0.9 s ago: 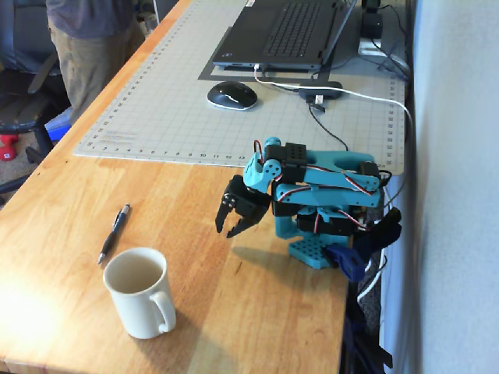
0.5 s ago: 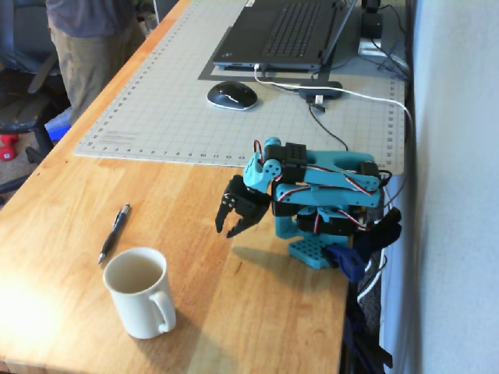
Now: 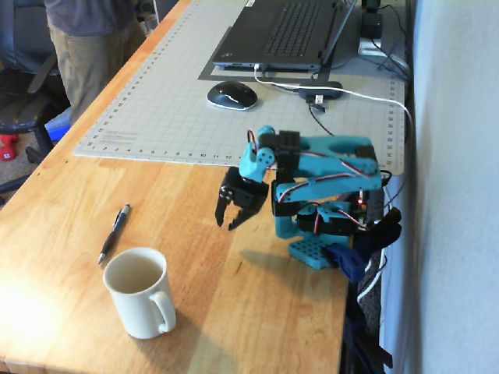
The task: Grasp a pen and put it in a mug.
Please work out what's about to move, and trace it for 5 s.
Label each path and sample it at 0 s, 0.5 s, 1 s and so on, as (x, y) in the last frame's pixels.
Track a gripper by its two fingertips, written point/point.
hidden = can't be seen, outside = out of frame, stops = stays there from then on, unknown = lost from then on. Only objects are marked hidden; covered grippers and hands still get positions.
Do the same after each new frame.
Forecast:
dark blue pen with silver ends: (114, 234) (114, 234) (114, 234) (114, 234) (114, 234) (114, 234) (123, 236) (119, 221) (102, 182) (98, 159) (90, 170)
gripper: (226, 230)/(221, 228) (190, 219)/(166, 215) (148, 234)/(118, 230) (138, 232)/(109, 226) (139, 239)/(110, 234) (139, 240)/(111, 235) (134, 237)/(129, 236) (125, 225)/(120, 224) (102, 183)/(97, 182) (104, 156)/(103, 159) (71, 153)/(71, 158)

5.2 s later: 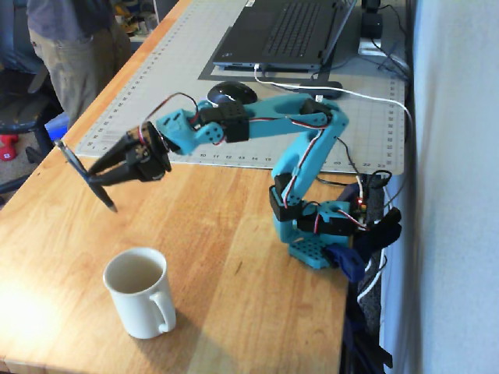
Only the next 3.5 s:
dark blue pen with silver ends: (87, 177) (114, 216) (123, 252) (125, 283) stops
gripper: (84, 174)/(85, 179) (112, 214)/(114, 218) (127, 238)/(129, 243) (124, 216)/(128, 224) (138, 174)/(137, 174) (173, 200)/(173, 200) (213, 228)/(213, 228) (225, 234)/(225, 234)

